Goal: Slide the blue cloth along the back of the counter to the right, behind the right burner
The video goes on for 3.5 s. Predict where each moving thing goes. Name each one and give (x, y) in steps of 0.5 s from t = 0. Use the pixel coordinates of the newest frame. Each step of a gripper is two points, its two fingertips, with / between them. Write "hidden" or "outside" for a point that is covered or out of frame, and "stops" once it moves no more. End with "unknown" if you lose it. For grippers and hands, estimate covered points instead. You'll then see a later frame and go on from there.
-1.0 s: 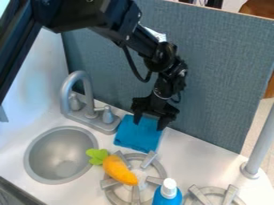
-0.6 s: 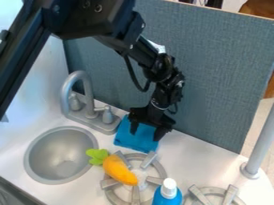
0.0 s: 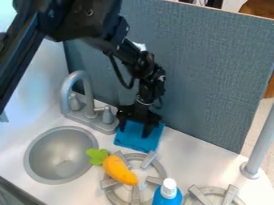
blue cloth: (139, 134) (140, 134) (148, 135) (162, 141) (177, 146) (187, 151) (206, 165) (206, 172)
black robot gripper: (122, 131)/(144, 137) (124, 134)/(147, 138) (134, 135)/(155, 140) (148, 140)/(169, 146) (162, 145)/(184, 151) (171, 149)/(193, 157) (188, 163)/(212, 172) (191, 172)/(216, 182)

